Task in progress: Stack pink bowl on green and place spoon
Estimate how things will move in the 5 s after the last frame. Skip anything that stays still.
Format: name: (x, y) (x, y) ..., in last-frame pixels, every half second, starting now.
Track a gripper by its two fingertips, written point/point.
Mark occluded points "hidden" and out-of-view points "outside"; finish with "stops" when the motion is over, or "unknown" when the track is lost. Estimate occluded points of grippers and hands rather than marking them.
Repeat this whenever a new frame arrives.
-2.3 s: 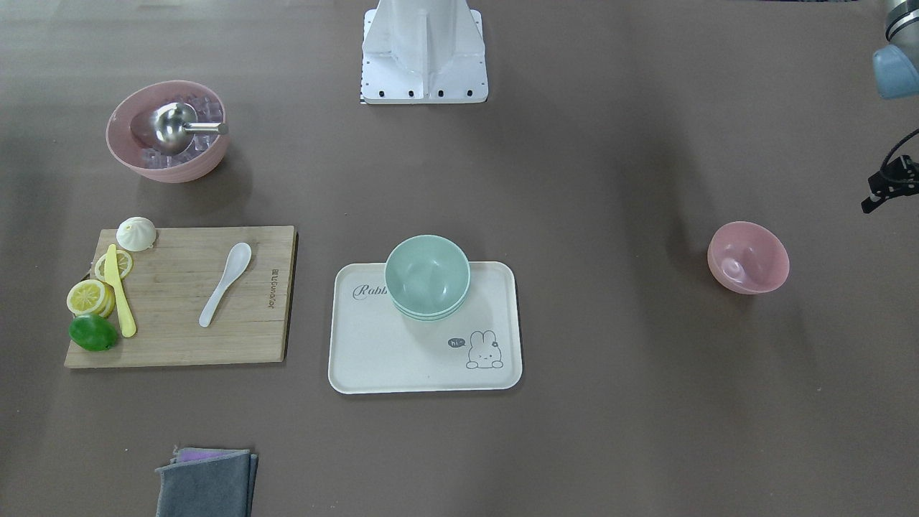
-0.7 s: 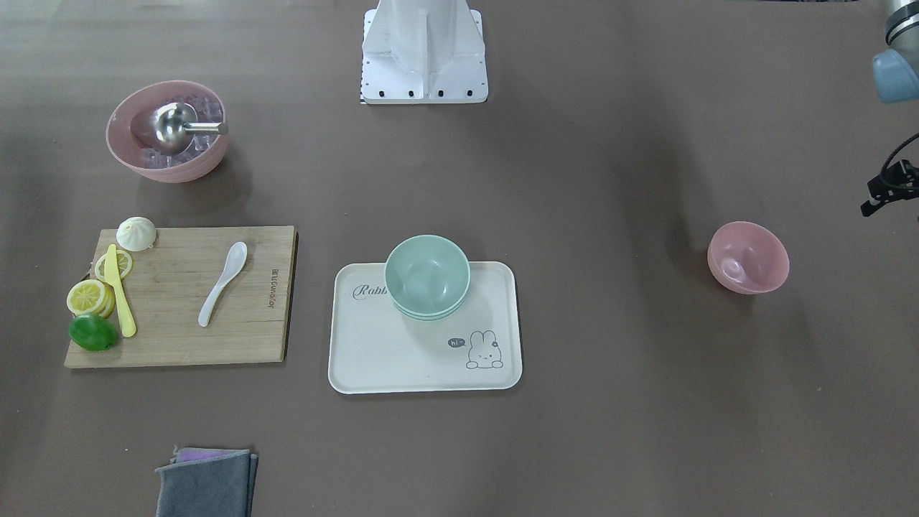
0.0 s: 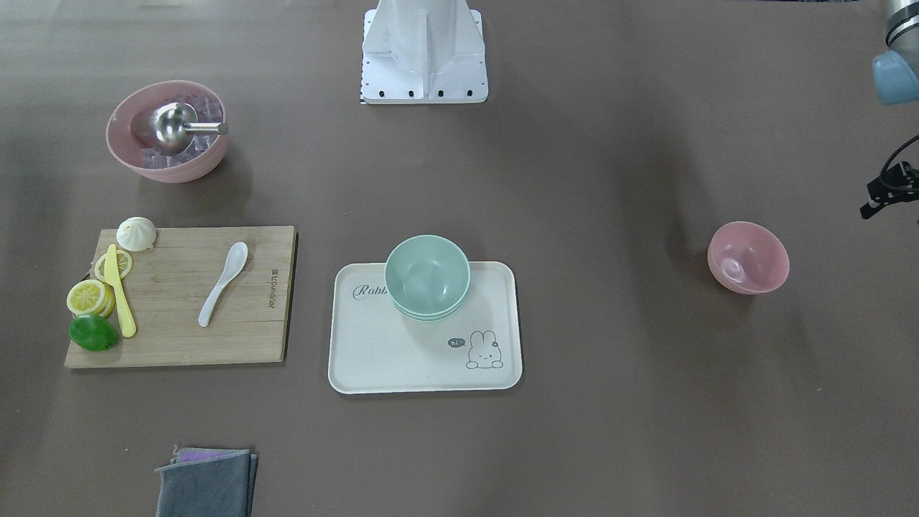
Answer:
small pink bowl: (748, 258) (748, 258) (748, 258) (748, 258) (748, 258) (748, 258) (744, 257) (740, 256) (711, 258) (635, 259) (536, 248)
robot's left gripper: outside/(866, 215) outside/(866, 215) (918, 227)/(865, 216) (918, 228)/(865, 216) (918, 229)/(865, 217) (889, 235)/(837, 218) (825, 255)/(778, 242) (799, 268)/(764, 259) (758, 267)/(755, 266) (655, 280)/(653, 279) (521, 258)/(519, 257)
robot's right gripper: outside outside outside outside outside outside outside outside outside outside (140, 277)/(81, 276)

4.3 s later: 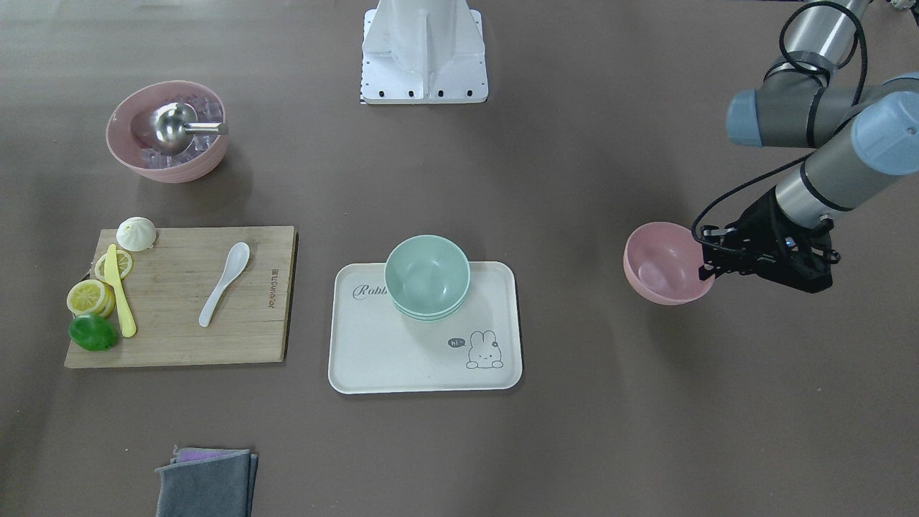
small pink bowl: (669, 263) (571, 252) (472, 242) (429, 244) (429, 256) (428, 268) stops
white spoon: (225, 281) (225, 281) (225, 281) (225, 281) (225, 281) (225, 281) (225, 281) (235, 282) (254, 283) (353, 284) (392, 288)
robot's left gripper: (706, 276)/(704, 275) (553, 268)/(550, 267) (489, 249)/(486, 249) (473, 252)/(470, 252) (468, 263)/(466, 262) (492, 272)/(456, 264) (501, 271)/(450, 260) (506, 261)/(456, 249) (530, 263)/(480, 251) (607, 266)/(557, 250) (626, 271)/(576, 254)
robot's right gripper: outside (91, 271)/(31, 271) (197, 278)/(140, 275) (224, 273)/(169, 270) (243, 276)/(189, 271) (247, 289)/(195, 283) (238, 297)/(212, 293) (235, 294)/(226, 293) (250, 296)/(246, 296) (345, 301)/(342, 299) (421, 305)/(414, 302)

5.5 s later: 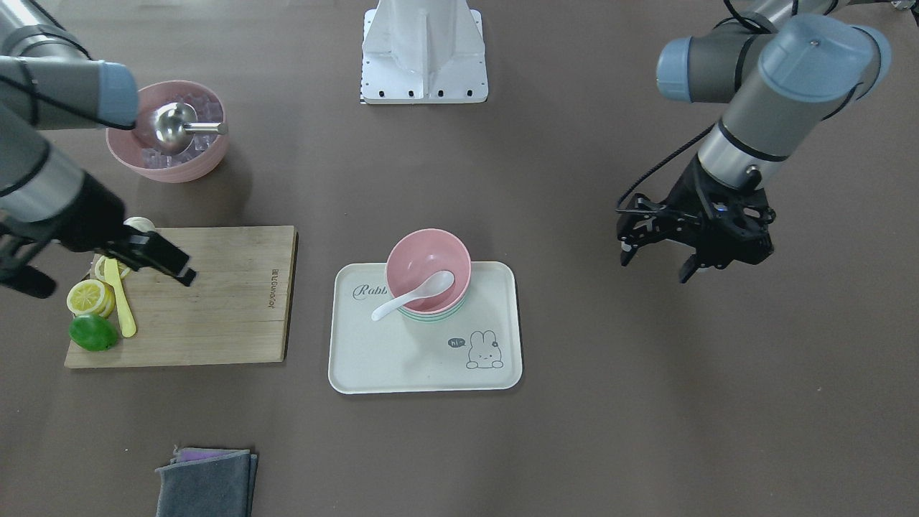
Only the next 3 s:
robot's left gripper: (680, 278)/(627, 262) (823, 258)/(765, 236) (871, 234)/(817, 215) stops
robot's right gripper: (195, 283)/(149, 269) outside outside outside outside stops

